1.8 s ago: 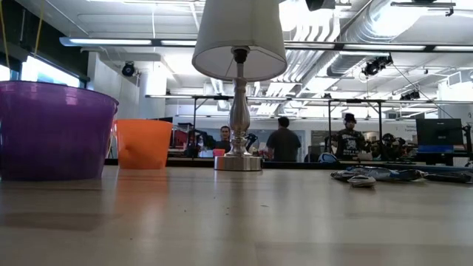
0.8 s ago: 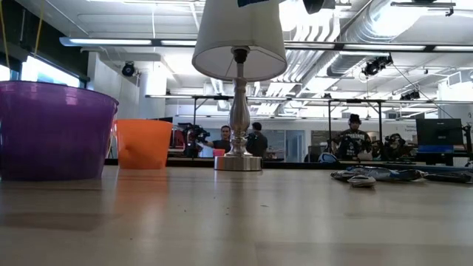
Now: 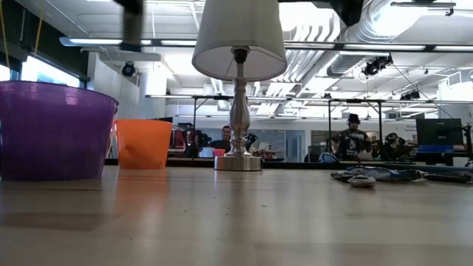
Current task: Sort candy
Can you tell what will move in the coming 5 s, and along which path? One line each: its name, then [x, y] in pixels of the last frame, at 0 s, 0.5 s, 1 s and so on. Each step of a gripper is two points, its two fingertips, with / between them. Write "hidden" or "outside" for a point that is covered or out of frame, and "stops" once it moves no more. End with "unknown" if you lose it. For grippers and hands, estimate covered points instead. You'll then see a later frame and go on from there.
white snack bar with blue ends: [132, 28] [110, 16] [108, 15] [112, 28] [126, 55] [135, 88] [138, 109] hidden hidden hidden hidden
robot's left gripper: [141, 11]/[141, 11] [113, 6]/[114, 6] [105, 7]/[105, 7] [116, 24]/[116, 24] [133, 50]/[133, 50] [141, 86]/[141, 86] [143, 108]/[144, 108] [140, 109]/[142, 109] [163, 65]/[163, 59] [184, 15]/[182, 6] outside
robot's right gripper: outside/[276, 2] outside/[283, 21] [285, 8]/[288, 29] [283, 10]/[287, 30] [283, 14]/[288, 32] [287, 21]/[291, 38] [295, 34]/[299, 49] [301, 40]/[304, 55] [363, 69]/[368, 86] [405, 116]/[415, 117] [389, 144]/[396, 138]

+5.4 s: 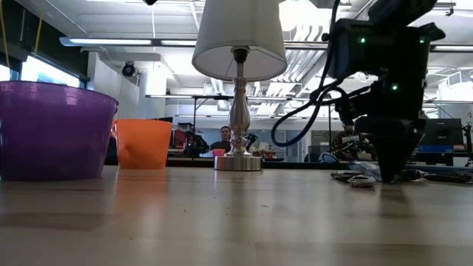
silver and blue wrapped bar: [375, 172] [370, 170] [364, 168] [380, 163] [370, 87] hidden hidden hidden hidden hidden hidden
robot's right gripper: [385, 183]/[392, 178] [366, 183]/[372, 179] [365, 182]/[365, 182] [395, 183]/[395, 183] [381, 124]/[382, 124] outside outside outside outside outside [262, 9]/[262, 9]

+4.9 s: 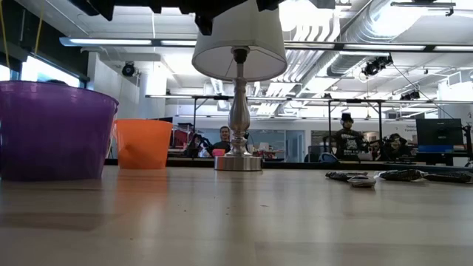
silver and blue wrapped bar: hidden [266, 2] [273, 7] [276, 10] [279, 12] stops
robot's left gripper: outside outside [246, 9]/[248, 5] [240, 9]/[240, 5] [238, 3]/outside [237, 4]/outside [227, 17]/[227, 12] [230, 15]/[232, 7] [230, 20]/[232, 12] [229, 29]/[232, 15] [222, 46]/[225, 34]
robot's right gripper: [261, 9]/[261, 9] [269, 16]/[269, 16] [275, 24]/[276, 24] [285, 31]/[285, 32] stops

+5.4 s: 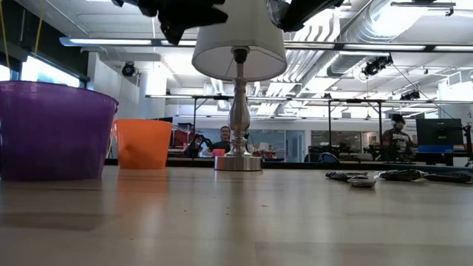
silver and blue wrapped bar: [279, 13] [279, 12] [274, 15] [268, 20] [253, 4] hidden hidden hidden [203, 31] [125, 57] [134, 81]
robot's left gripper: [227, 18]/[225, 3] [229, 4]/outside [229, 3]/outside [230, 5]/outside outside outside outside outside [207, 36]/[207, 36] [127, 53]/[128, 53] [140, 94]/[141, 94]
robot's right gripper: [288, 30]/[288, 32] [288, 30]/[288, 31] [282, 32]/[282, 33] [274, 36]/[275, 38] [258, 17]/[258, 18] [255, 7]/[255, 8] [247, 5]/[247, 5] [254, 7]/[254, 7] [311, 47]/[312, 47] [341, 60]/[341, 61] [340, 61]/[340, 61]

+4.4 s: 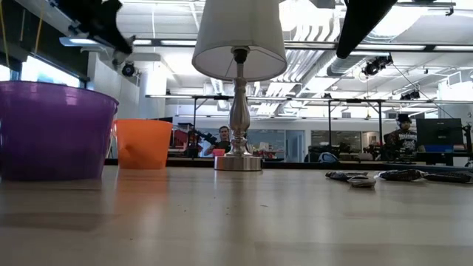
silver and blue wrapped bar: [123, 52] [132, 76] [142, 100] hidden hidden hidden hidden hidden hidden hidden hidden
small white wrapped candy: [361, 181] [361, 181] [361, 181] [361, 181] [361, 181] [361, 181] [361, 181] [358, 180] [352, 180] [346, 180] [345, 180]
robot's left gripper: [130, 51]/[131, 51] [139, 86]/[140, 86] [145, 103]/[147, 102] [140, 107]/[144, 106] [165, 66]/[165, 57] [182, 43]/[181, 34] [182, 41]/[180, 33] [168, 52]/[165, 43] [161, 54]/[156, 46] [153, 58]/[148, 49] [152, 55]/[147, 46]
robot's right gripper: [341, 59]/[342, 60] [340, 61]/[340, 61] [343, 61]/[343, 62] [361, 65]/[359, 67] [377, 64]/[375, 65] [381, 165]/[398, 169] [362, 166]/[378, 170] [351, 176]/[369, 177] [341, 174]/[359, 176] [341, 194]/[360, 194] [348, 195]/[359, 196]

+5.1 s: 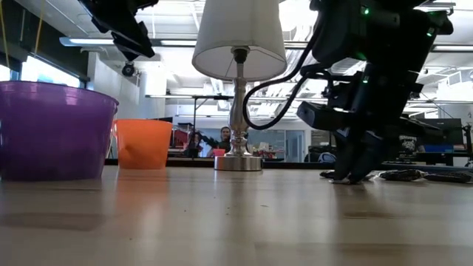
small white wrapped candy: [345, 180] [330, 175] [213, 88] [132, 48] hidden hidden hidden hidden hidden hidden hidden
robot's left gripper: [152, 55]/[147, 46] [146, 49]/[141, 40] [116, 40]/[114, 34] [105, 33]/[103, 26] [101, 37]/[99, 30] [100, 39]/[98, 33] [97, 46]/[96, 41] [98, 47]/[98, 42] [105, 40]/[106, 34] [109, 35]/[110, 29] [109, 36]/[110, 29]
robot's right gripper: [350, 196]/[357, 196] [327, 173]/[331, 173] [215, 86]/[217, 87] [143, 37]/[145, 38] [90, 42]/[92, 44] [83, 43]/[97, 56] [247, 72]/[255, 73] [338, 128]/[338, 120] [354, 146]/[361, 145] [346, 168]/[355, 171] [341, 187]/[350, 189]

